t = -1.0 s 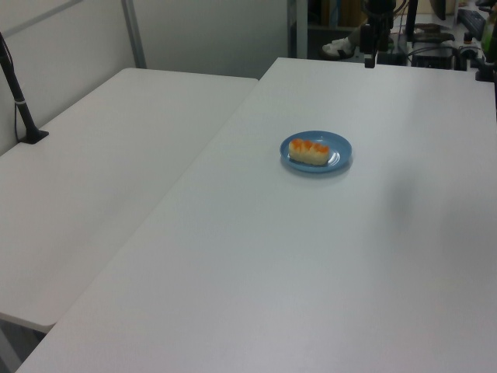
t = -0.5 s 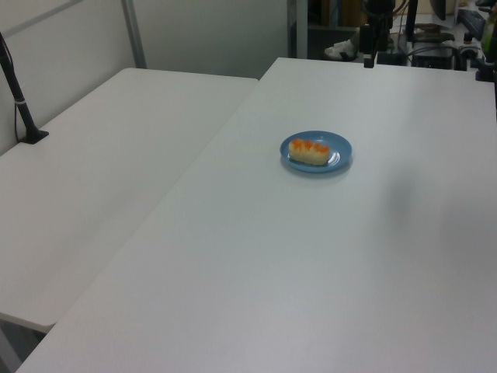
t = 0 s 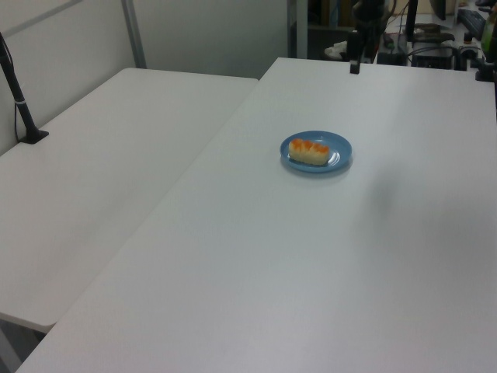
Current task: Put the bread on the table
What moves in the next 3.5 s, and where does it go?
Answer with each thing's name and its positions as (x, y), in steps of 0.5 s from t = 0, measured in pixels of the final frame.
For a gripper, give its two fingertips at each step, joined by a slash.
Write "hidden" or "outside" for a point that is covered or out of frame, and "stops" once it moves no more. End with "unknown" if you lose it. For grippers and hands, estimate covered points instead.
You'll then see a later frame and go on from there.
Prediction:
small bread loaf: (309, 152) (309, 152) (309, 152) (307, 150) (301, 151) (292, 179) (296, 222) (297, 223)
gripper: (367, 59)/(354, 74) (326, 105)/(312, 120) (314, 136)/(300, 153) (311, 146)/(305, 154) (306, 129)/(300, 138) (293, 176)/(286, 188) (298, 211)/(289, 230) (311, 161)/(296, 183)

